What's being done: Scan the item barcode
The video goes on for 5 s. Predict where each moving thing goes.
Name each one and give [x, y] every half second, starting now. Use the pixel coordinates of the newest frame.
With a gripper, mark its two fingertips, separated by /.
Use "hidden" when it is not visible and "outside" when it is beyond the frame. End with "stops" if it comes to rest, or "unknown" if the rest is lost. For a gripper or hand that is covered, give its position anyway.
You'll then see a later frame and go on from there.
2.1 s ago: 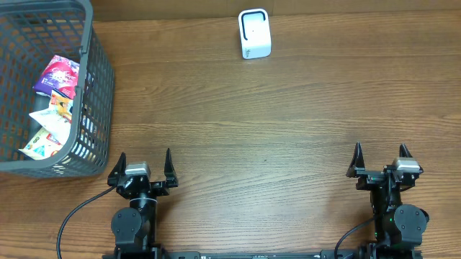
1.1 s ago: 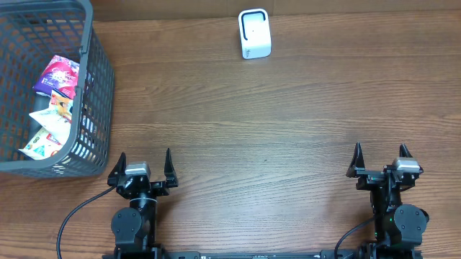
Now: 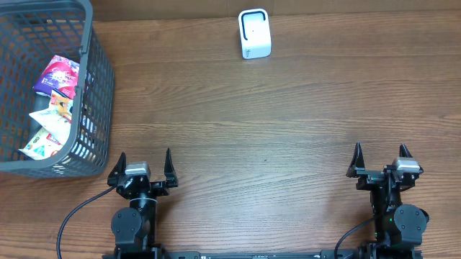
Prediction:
robot's left gripper: [126, 154]/[164, 150] [126, 154]/[164, 150] [146, 142]/[181, 149] [126, 118]/[172, 130] [110, 62]/[160, 65] outside/[43, 16] [1, 84]/[36, 53] [25, 129]/[54, 101] [45, 143]/[72, 118] [70, 148]/[81, 138] [67, 134]/[68, 133]

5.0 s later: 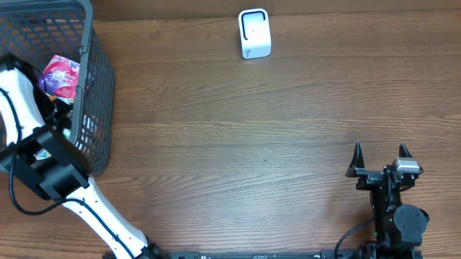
white tube with gold cap: [61, 127] [69, 100] [138, 96] [197, 96] [216, 118] [224, 120] stops
yellow snack bag: [52, 127] [52, 127] [52, 127] [52, 127] [52, 127] [52, 127] [52, 127] [52, 127] [52, 127] [52, 127] [47, 117]
robot's left gripper: [69, 138]/[71, 136] [16, 73]/[17, 71] [101, 46]/[102, 45] [197, 106]/[199, 106] [210, 123]/[220, 121] [214, 74]/[232, 71] [25, 47]/[66, 22] [12, 103]/[34, 75] [41, 108]/[68, 88] [49, 130]/[76, 113] [67, 126]/[73, 123]

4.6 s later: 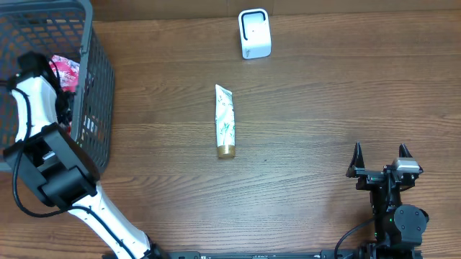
grey plastic basket: [52, 88] [52, 88] [52, 88] [52, 88] [52, 88] [52, 88] [52, 88] [52, 88] [50, 84] [48, 77] [48, 77]
yellow snack bag: [52, 127] [45, 115] [39, 102] [123, 56] [245, 95] [258, 112] [259, 106] stops
robot's left gripper: [54, 132]/[81, 115] [69, 125]/[70, 125] [24, 72]/[24, 72] [154, 10]/[155, 10] [262, 82]/[262, 82] [256, 98]/[262, 91] [239, 49]/[264, 32] [57, 32]/[96, 5] [22, 78]/[53, 52] [54, 99]/[84, 84] [59, 114]/[87, 100]

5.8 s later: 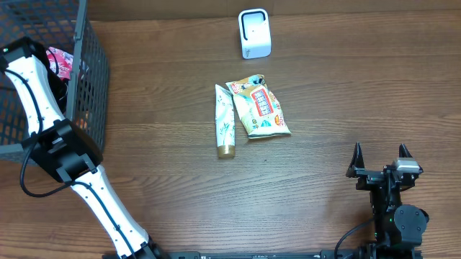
small orange packet: [81, 119] [80, 119] hidden hidden hidden [285, 94] [301, 119] stops
robot's left gripper: [73, 130]/[92, 103] [71, 126]/[80, 111] [79, 131]/[84, 122] [50, 96]/[51, 95] [98, 21]/[99, 21] [287, 93]/[288, 93] [287, 108]/[315, 111] [206, 32]/[243, 27] [67, 30]/[108, 5] outside/[32, 16] [16, 55]/[39, 24]

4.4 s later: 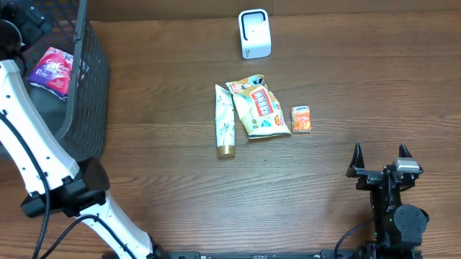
grey plastic basket: [48, 77] [48, 77] [48, 77] [49, 78] [50, 77] [49, 73] [49, 71] [51, 72] [53, 73] [55, 74] [57, 76]
pink and purple pack: [55, 73] [55, 73] [55, 72] [56, 72] [60, 68] [71, 61] [80, 57] [79, 56] [83, 52] [96, 44] [109, 36]
robot's left gripper: [3, 52]/[38, 20] [8, 51]/[32, 19] [42, 85]/[63, 59] [53, 100]/[70, 74] [70, 121]/[79, 107] [56, 105]/[71, 80] [62, 66]/[75, 46] [64, 70]/[80, 48] [84, 75]/[88, 70] [53, 71]/[53, 71] [19, 38]/[19, 38]

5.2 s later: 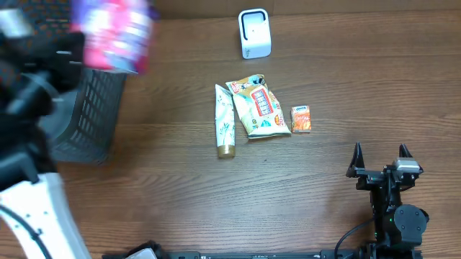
small orange packet: [301, 119] [301, 119] [301, 119] [301, 119] [301, 119] [301, 119] [301, 119] [301, 119] [302, 120] [308, 120] [312, 121]
pink and purple pack: [114, 33] [251, 147] [247, 196] [247, 196] [247, 196] [247, 195] [249, 190] [268, 136] [284, 94] [285, 97] [286, 100]
robot's left gripper: [82, 38]/[82, 38] [267, 79]/[267, 79] [272, 86]/[289, 89] [221, 118]/[244, 120] [225, 157]/[260, 167] [231, 187]/[259, 194] [246, 182]/[248, 183] [266, 99]/[268, 99] [272, 96]/[284, 94] [223, 59]/[259, 55] [71, 67]/[78, 64]

